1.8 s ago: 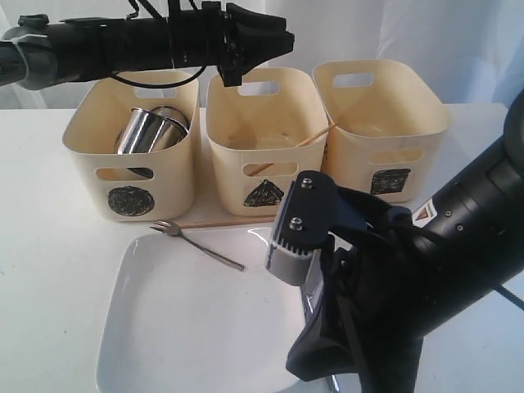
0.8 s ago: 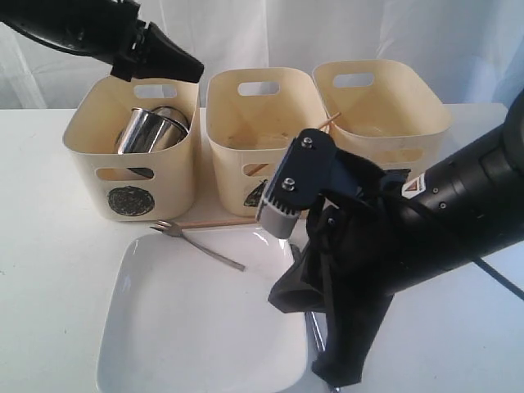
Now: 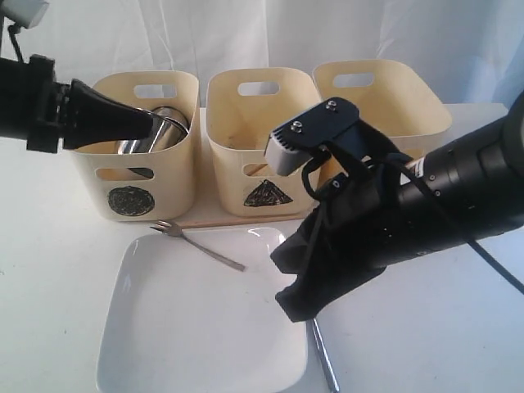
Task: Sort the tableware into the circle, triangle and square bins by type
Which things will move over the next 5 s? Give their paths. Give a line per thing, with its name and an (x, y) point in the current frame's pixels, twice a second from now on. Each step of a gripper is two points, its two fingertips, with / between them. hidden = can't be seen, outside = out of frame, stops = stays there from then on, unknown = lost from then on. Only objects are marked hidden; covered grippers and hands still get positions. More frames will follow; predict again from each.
metal fork: (196, 244) (196, 244) (196, 244) (196, 244) (196, 244) (196, 244) (194, 242) (187, 224) (171, 174) (203, 90) (266, 80)
left gripper: (153, 119)/(151, 131) (120, 173)/(117, 186) (86, 227)/(84, 242) stops
right gripper: (291, 318)/(305, 315) (226, 282)/(243, 285) (162, 246)/(182, 255) (162, 246)/(187, 255) (162, 247)/(192, 255) (162, 248)/(196, 255) (171, 241)/(190, 246) (172, 221)/(178, 226) (154, 168)/(160, 175) (192, 84)/(198, 90) (260, 75)/(265, 81)

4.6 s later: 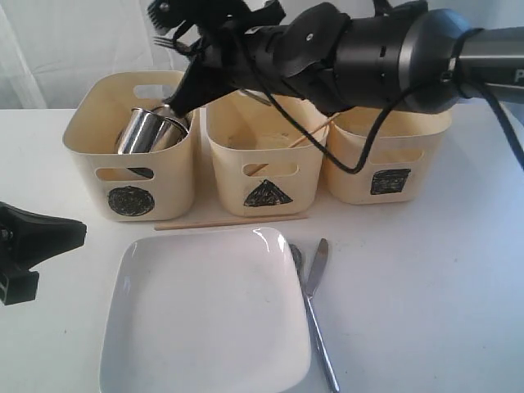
wooden chopstick: (289, 147) (287, 144) (273, 142) (259, 165) stops
metal fork: (212, 72) (265, 98) (261, 169) stops
long metal spoon: (313, 318) (313, 318) (313, 318) (313, 318) (313, 318) (313, 318) (313, 318) (313, 318) (313, 318) (324, 319) (343, 322)
metal table knife: (309, 301) (309, 301) (309, 301) (309, 301) (309, 301) (309, 301) (309, 301) (309, 301) (309, 301) (319, 305) (336, 311)
left gripper: (86, 227)/(84, 242) (86, 227)/(84, 242) (86, 227)/(84, 242) (86, 229)/(84, 244) (84, 240)/(82, 255) (83, 247)/(81, 262) stops
right gripper: (202, 66)/(208, 71) (258, 77)/(269, 81) (261, 93)/(294, 92) (312, 149)/(345, 145) (334, 219)/(370, 218) (335, 268)/(368, 269) (314, 275)/(343, 276) (312, 265)/(341, 265) (312, 263)/(340, 263) (323, 270)/(346, 268) (341, 277)/(358, 273)

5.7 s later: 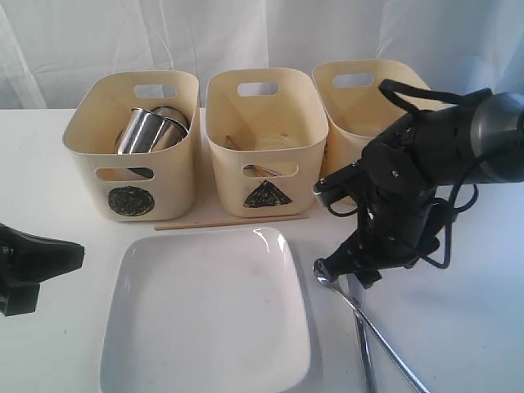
long metal spoon: (370, 326) (370, 326) (370, 326) (370, 318) (370, 280) (345, 184) (289, 136) (249, 134) (252, 155) stops
right gripper: (365, 286)/(375, 280) (369, 308)/(382, 302) (373, 331)/(389, 324) (376, 341)/(394, 334) (375, 302)/(388, 299) (354, 213)/(364, 212) (298, 141)/(317, 137) (276, 115)/(304, 106) (362, 184)/(394, 164) (363, 318)/(402, 304) (346, 329)/(386, 322)

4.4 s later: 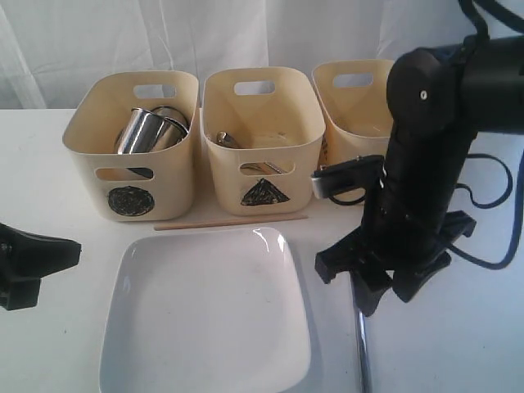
metal table knife: (359, 319) (359, 319) (359, 319) (361, 320) (360, 288) (323, 189) (244, 66) (252, 134) (255, 161) stops
right gripper: (367, 315)/(405, 300) (350, 327)/(390, 318) (349, 340)/(384, 334) (358, 349)/(380, 346) (366, 319)/(375, 318) (328, 225)/(337, 224) (246, 101)/(254, 102) (270, 98)/(292, 98) (296, 183)/(324, 178) (302, 283)/(331, 275) (298, 316)/(331, 310)

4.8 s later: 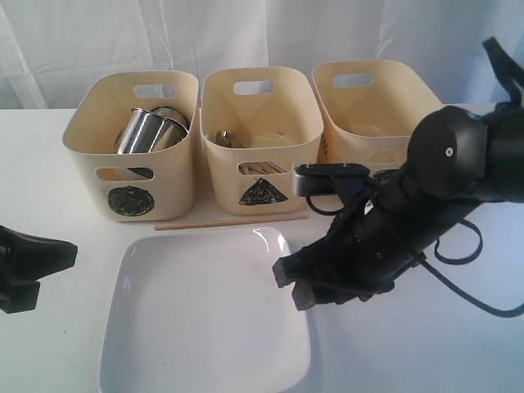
white square plate: (207, 311) (207, 311) (207, 311) (207, 311) (195, 310) (192, 314) (192, 304) (193, 274) (213, 205) (236, 197) (251, 199)
right gripper: (300, 309)/(332, 300) (294, 326)/(329, 325) (289, 342)/(326, 349) (283, 341)/(318, 351) (279, 337)/(298, 341) (278, 339)/(296, 342) (278, 308)/(293, 311) (282, 264)/(298, 271) (304, 187)/(318, 193) (324, 172)/(337, 178) (337, 167)/(349, 173)

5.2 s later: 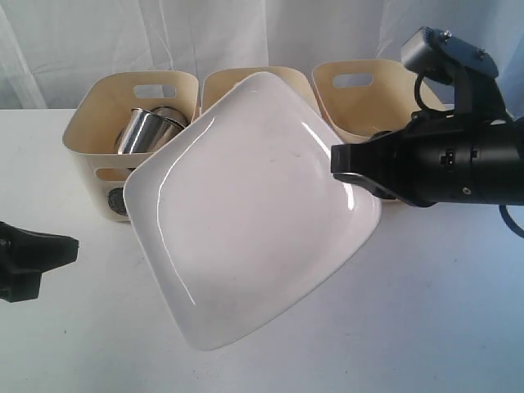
white square plate: (250, 210) (255, 248) (265, 277) (284, 294) (281, 244) (281, 161) (355, 66) (392, 37) (400, 61) (402, 107) (401, 109)
right gripper: (335, 174)/(347, 180) (335, 207)/(347, 212) (343, 239)/(356, 245) (359, 264)/(371, 270) (360, 219)/(373, 224) (366, 140)/(378, 147) (430, 48)/(441, 54) (450, 19)/(460, 23) (446, 38)/(457, 44) (418, 71)/(445, 78) (348, 108)/(375, 112)

